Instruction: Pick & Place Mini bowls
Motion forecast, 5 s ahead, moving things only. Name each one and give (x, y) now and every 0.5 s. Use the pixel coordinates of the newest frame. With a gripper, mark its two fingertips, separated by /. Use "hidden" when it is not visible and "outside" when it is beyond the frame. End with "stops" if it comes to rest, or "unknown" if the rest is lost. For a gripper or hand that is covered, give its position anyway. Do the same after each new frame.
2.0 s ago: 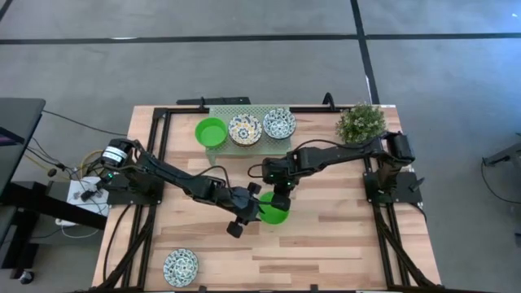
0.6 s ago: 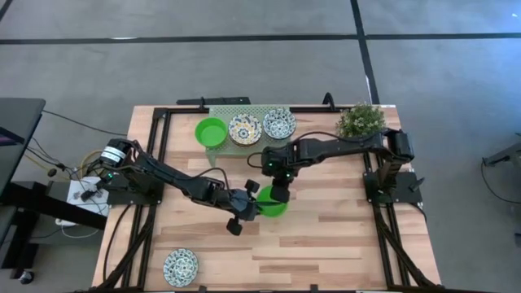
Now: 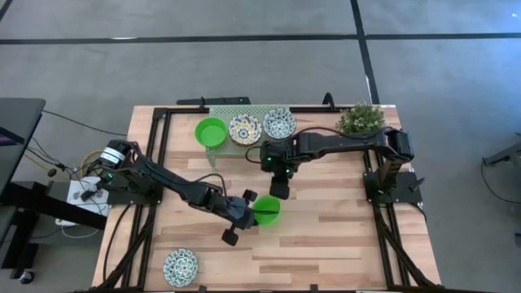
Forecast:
green plastic bowl: (266, 211) (240, 193) (214, 150) (207, 131) (211, 131) stops
blue and white patterned bowl: (181, 268) (181, 268) (181, 268) (181, 268) (181, 268) (181, 268) (181, 268) (181, 268) (181, 268) (182, 268) (198, 260)
robot's left gripper: (258, 225)/(258, 225) (239, 214)/(239, 214) (216, 165)/(216, 165) (207, 144)/(207, 144) (216, 142)/(216, 143) (216, 139)/(218, 143) (223, 151)/(224, 158) (215, 218)/(216, 223) (183, 246)/(185, 252) (185, 248)/(187, 253) (197, 243)/(197, 243)
robot's right gripper: (272, 188)/(273, 183) (298, 171)/(299, 165) (309, 174)/(311, 169) (305, 179)/(306, 173) (303, 178)/(304, 173) (303, 177)/(304, 171) (300, 176)/(301, 171) (299, 176)/(300, 171) (296, 175)/(297, 170) stops

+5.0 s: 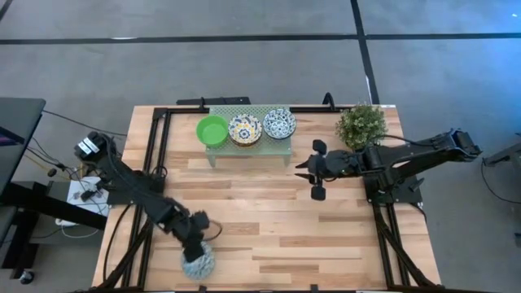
blue and white patterned bowl: (198, 260) (229, 218) (240, 202) (245, 200) (250, 199) (260, 174) (271, 144) (282, 114) (283, 120) stops
robot's left gripper: (197, 243)/(197, 243) (224, 197)/(224, 197) (233, 188)/(234, 189) (235, 187)/(235, 187) (236, 187)/(238, 189) stops
robot's right gripper: (295, 175)/(295, 169) (280, 202)/(277, 196) (260, 215)/(253, 206) (251, 214)/(249, 210) (254, 213)/(253, 212) (275, 211)/(275, 210) (283, 148)/(283, 148) (280, 132)/(280, 131) (281, 135)/(281, 134) (283, 137)/(283, 134) (281, 135)/(281, 129)

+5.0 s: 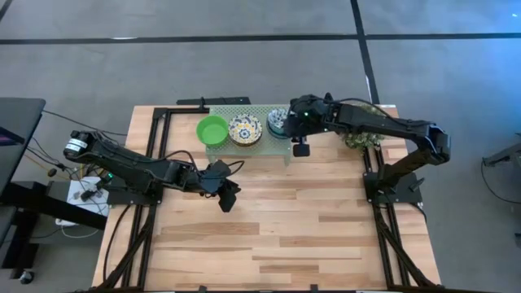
robot's left gripper: (238, 186)/(240, 190) (238, 186)/(240, 190) (238, 181)/(239, 185) (214, 161)/(214, 161) (203, 162)/(203, 162) (197, 172)/(197, 173) (201, 173)/(201, 173) (202, 168)/(202, 168) (204, 169)/(204, 169) stops
robot's right gripper: (281, 135)/(281, 129) (282, 140)/(281, 133) (288, 141)/(287, 135) (314, 157)/(314, 157) (325, 166)/(325, 166) (332, 170)/(332, 169) (328, 169)/(328, 169) (325, 164)/(325, 164) stops

